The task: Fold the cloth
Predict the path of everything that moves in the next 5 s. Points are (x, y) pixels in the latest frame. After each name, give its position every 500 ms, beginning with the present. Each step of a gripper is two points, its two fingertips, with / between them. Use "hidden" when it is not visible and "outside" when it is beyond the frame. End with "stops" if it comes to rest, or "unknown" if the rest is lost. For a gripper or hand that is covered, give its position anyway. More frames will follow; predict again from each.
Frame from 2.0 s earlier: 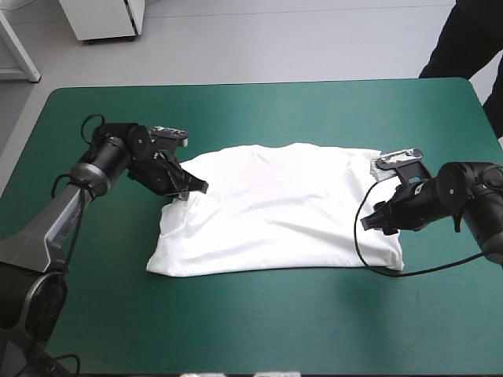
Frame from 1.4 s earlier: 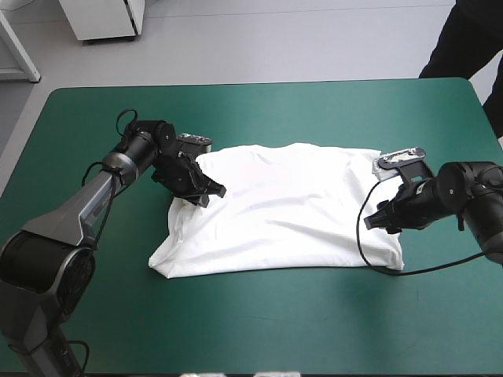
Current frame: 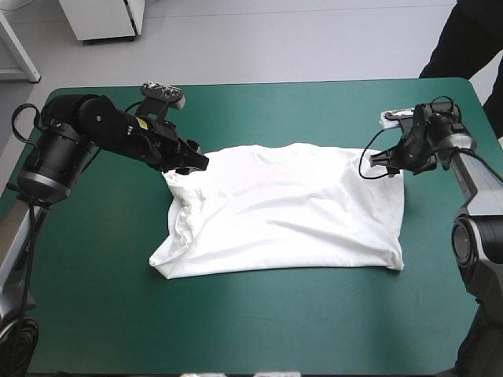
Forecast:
left gripper: (184, 174)/(198, 154) (182, 174)/(196, 152) (180, 174)/(194, 150) (178, 174)/(192, 150) (177, 174)/(191, 150) (157, 191)/(171, 166) (141, 246)/(156, 222) (146, 266)/(157, 248) (158, 267)/(163, 256) (170, 268)/(168, 264) (171, 268)/(169, 265)
right gripper: (392, 177)/(383, 159) (391, 180)/(385, 169) (389, 183)/(387, 179) (365, 188)/(363, 185) (343, 191)/(340, 187) (355, 177)/(349, 164) (395, 203)/(383, 180) (407, 228)/(394, 203) (405, 244)/(392, 221) (403, 261)/(391, 238) (391, 266)/(380, 246)

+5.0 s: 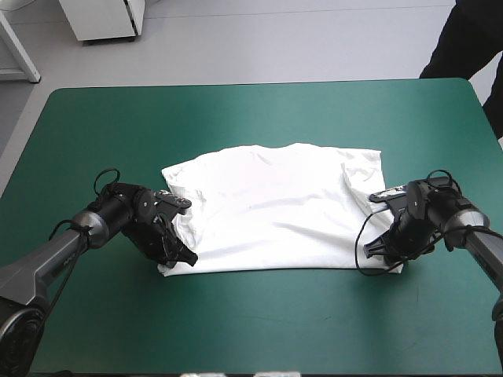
white cloth: (281, 210) (280, 210) (273, 217) (270, 207) (268, 198) (267, 195) (266, 192) stops
left gripper: (171, 268)/(169, 265) (169, 267)/(167, 264) (153, 266)/(154, 263) (151, 235)/(153, 231) (156, 212)/(160, 205) (161, 203)/(169, 191) (167, 193)/(177, 177) (163, 182)/(177, 159) (235, 188)/(248, 170) (260, 196)/(269, 181) (263, 198)/(271, 189)
right gripper: (391, 266)/(380, 246) (388, 267)/(386, 264) (394, 263)/(392, 260) (392, 226)/(390, 223) (384, 198)/(380, 192) (375, 186)/(369, 175) (366, 173)/(358, 157) (402, 156)/(393, 132) (416, 180)/(408, 152) (386, 188)/(381, 165) (383, 191)/(372, 174)

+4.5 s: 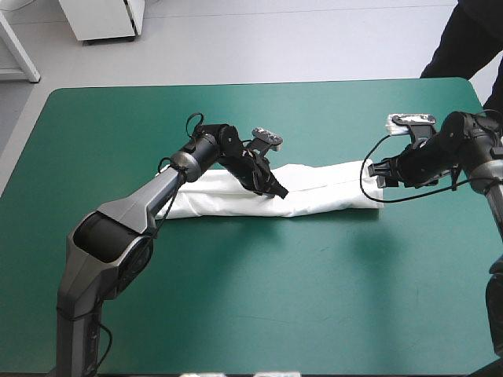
white cloth: (266, 191) (266, 191) (266, 191) (265, 191) (263, 190) (265, 186) (265, 183) (258, 180) (239, 174) (226, 181) (218, 186)
left gripper: (260, 196)/(270, 181) (263, 198)/(271, 189) (267, 200)/(273, 197) (267, 200)/(273, 198) (267, 200)/(273, 198) (267, 200)/(273, 198) (262, 194)/(268, 192) (213, 150)/(216, 147) (148, 117)/(150, 114) (141, 116)/(144, 113) (133, 115)/(136, 112)
right gripper: (386, 188)/(380, 165) (383, 191)/(372, 174) (379, 194)/(363, 183) (366, 191)/(361, 185) (357, 190)/(355, 185) (358, 167)/(356, 162) (358, 160)/(356, 156) (339, 146)/(337, 141) (283, 125)/(280, 121) (229, 151)/(226, 147) (213, 166)/(210, 158)

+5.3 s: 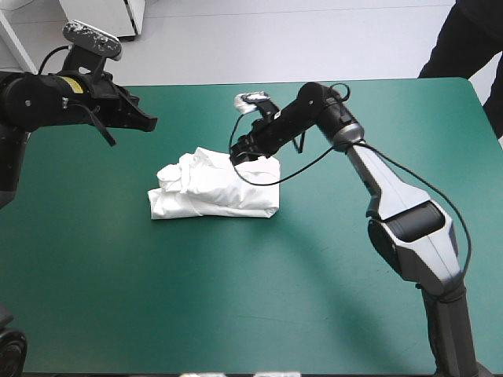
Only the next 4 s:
white cloth: (217, 187) (217, 187) (217, 187) (215, 187) (231, 182) (299, 170) (373, 175) (407, 188) (413, 192)
left gripper: (127, 115)/(130, 112) (122, 123)/(126, 120) (118, 129)/(121, 126) stops
right gripper: (235, 164)/(232, 152) (264, 172)/(253, 164) (286, 181)/(268, 176) (273, 190)/(263, 184) (281, 186)/(277, 182) (349, 173)/(346, 169) (426, 188)/(423, 184) (462, 207)/(459, 203) (476, 208)/(460, 202)

